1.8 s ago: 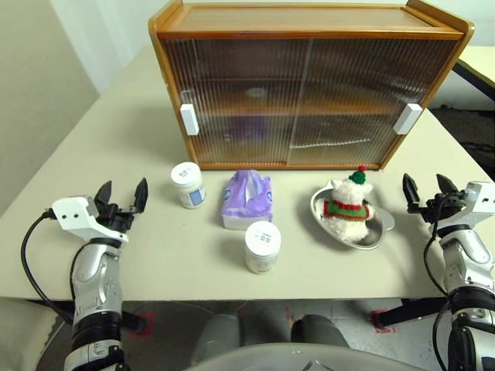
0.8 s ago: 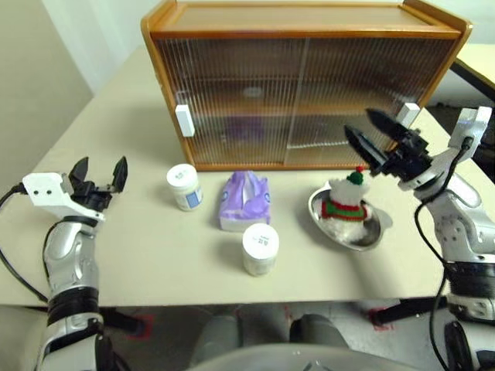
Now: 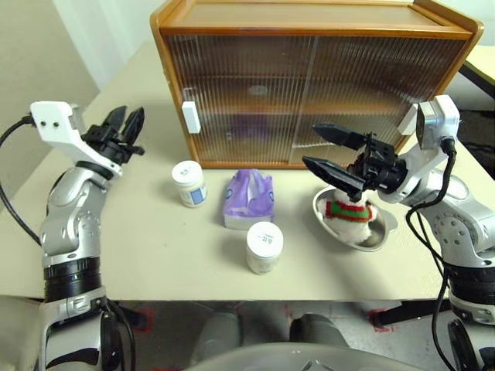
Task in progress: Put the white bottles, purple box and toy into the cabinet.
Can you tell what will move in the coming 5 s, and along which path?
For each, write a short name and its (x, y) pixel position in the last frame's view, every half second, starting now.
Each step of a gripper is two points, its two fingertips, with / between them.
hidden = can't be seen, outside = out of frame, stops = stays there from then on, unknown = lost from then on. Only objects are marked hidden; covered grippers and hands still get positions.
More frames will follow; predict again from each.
ribbed glass sliding door: (241, 97) (242, 97) (241, 97) (242, 97) (257, 97) (280, 96) (302, 95) stops
white bottle with blue label: (189, 184) (191, 183) (190, 184) (189, 184) hidden hidden hidden hidden (172, 192) stops
white bottle with pale label: (265, 247) (266, 246) (265, 246) (264, 246) (261, 246) (257, 246) (253, 246) (251, 246) stops
purple tissue pack: (249, 199) (250, 199) (249, 199) (248, 199) (245, 199) (241, 200) (236, 200) (234, 200) (233, 200) stops
left gripper: (126, 106)/(142, 107) (160, 108)/(168, 108) (177, 112)/(181, 112) (181, 115)/(185, 115) (197, 115)/(201, 115) (220, 115)/(224, 116) (244, 115)/(247, 117) (248, 114)/(252, 116) (240, 114)/(244, 116) (242, 117)/(246, 118) (246, 117)/(250, 118)
right gripper: (302, 158)/(312, 127) (301, 154)/(313, 124) (301, 152)/(314, 122) (305, 151)/(319, 122) (308, 150)/(323, 122) (310, 151)/(324, 123) (311, 151)/(326, 123) (312, 151)/(327, 123) (313, 150)/(328, 122) (315, 151)/(330, 123) (318, 152)/(334, 125)

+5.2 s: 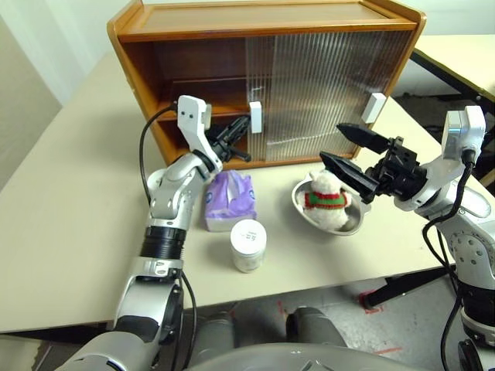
ribbed glass sliding door: (305, 94) (319, 94) (323, 94) (342, 96) (350, 96) (350, 96) (346, 95) (344, 95) (342, 95) (339, 94) (334, 93)
white bottle with blue label: (168, 192) (168, 192) (172, 191) (186, 185) (191, 183) (191, 182) (187, 183) (186, 183) (186, 184) (197, 169) (209, 149)
white bottle with pale label: (248, 246) (249, 246) (251, 244) (261, 243) (266, 243) (266, 244) (263, 244) (262, 244) (261, 244) (261, 241) (258, 239)
purple tissue pack: (230, 201) (231, 201) (234, 200) (246, 198) (250, 197) (250, 197) (247, 197) (245, 197) (245, 197) (244, 196) (241, 195)
left gripper: (247, 116)/(251, 117) (258, 117)/(262, 118) (236, 104)/(240, 107) (162, 136)/(189, 158) (161, 165)/(186, 184) (169, 175)/(194, 193) (177, 174)/(202, 191) (179, 175)/(204, 192) (181, 177)/(202, 189) (192, 162)/(213, 172) (203, 144)/(224, 150)
right gripper: (319, 152)/(336, 125) (321, 151)/(338, 124) (313, 148)/(328, 121) (297, 149)/(308, 123) (298, 150)/(308, 123) (299, 149)/(311, 123) (302, 150)/(314, 124) (304, 151)/(316, 125) stops

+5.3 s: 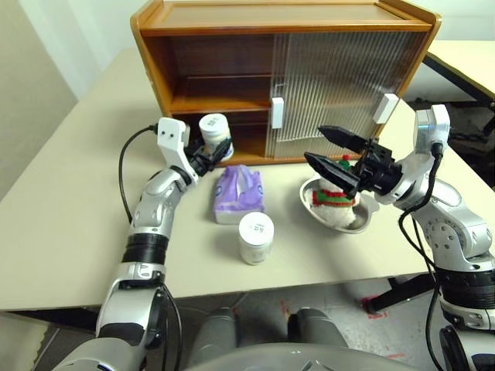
white bottle with blue label: (217, 138) (219, 140) (221, 134) (222, 133) (224, 133) (225, 134) stops
left gripper: (210, 133)/(231, 138) (212, 137)/(232, 141) (213, 131)/(233, 133) (211, 130)/(236, 132) (209, 131)/(238, 133) (207, 131)/(241, 134) (204, 133)/(228, 135) (202, 133)/(213, 134) (202, 133)/(206, 133) (204, 133)/(209, 133) (209, 134)/(214, 134)

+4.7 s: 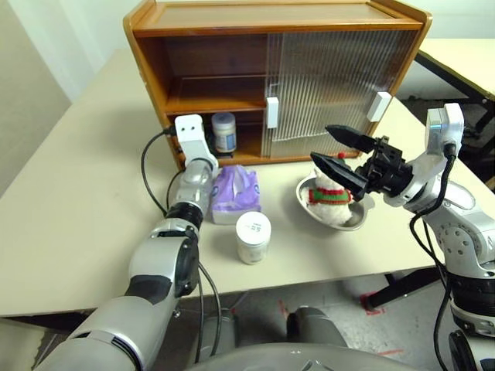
ribbed glass sliding door: (325, 92) (323, 91) (316, 90) (312, 90) (318, 91) (318, 91) (321, 92) stops
white bottle with blue label: (224, 132) (230, 131) (239, 130) (239, 129) (244, 129) (244, 130) (247, 129) stops
left gripper: (206, 133)/(210, 133) (212, 135)/(217, 135) (220, 130)/(225, 130) (219, 127)/(224, 127) (200, 127)/(229, 127) (198, 126)/(230, 131) (200, 153)/(219, 175) (211, 193)/(213, 231) (230, 216)/(227, 258) (247, 217)/(246, 260) (252, 220)/(252, 264)

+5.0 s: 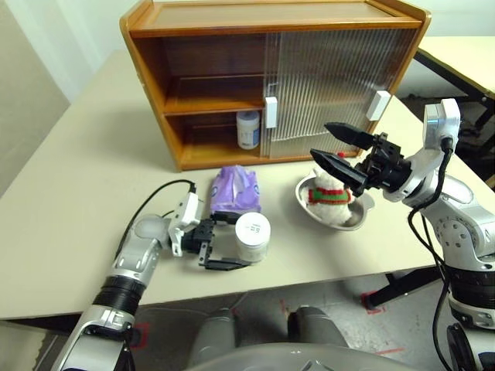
white bottle with pale label: (252, 238) (251, 238) (240, 201) (212, 155) (208, 140) (204, 135) (204, 134) (207, 134) stops
left gripper: (252, 220)/(252, 264) (254, 223)/(255, 257) (240, 189)/(249, 218) (206, 147)/(225, 161) (201, 135)/(221, 141) (197, 132)/(217, 135) (193, 130)/(217, 132) (192, 129)/(223, 131) (192, 132)/(224, 136) (198, 133)/(223, 145) (212, 150)/(228, 170)

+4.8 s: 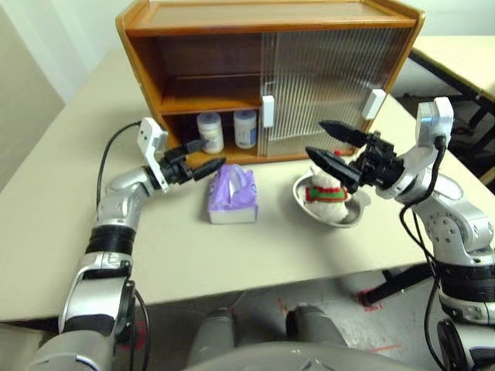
purple tissue pack: (233, 195) (232, 196) (231, 197) (229, 151) (226, 104) (215, 81) (209, 68) (204, 79) (214, 79) stops
left gripper: (208, 140)/(226, 159) (217, 165)/(230, 185) (222, 172)/(233, 189) (213, 133)/(221, 143) (204, 95)/(210, 97) (187, 79)/(192, 79) (181, 71)/(185, 72) (184, 68)/(189, 68) (187, 52)/(216, 48) (226, 63)/(257, 68) (227, 85)/(230, 85)

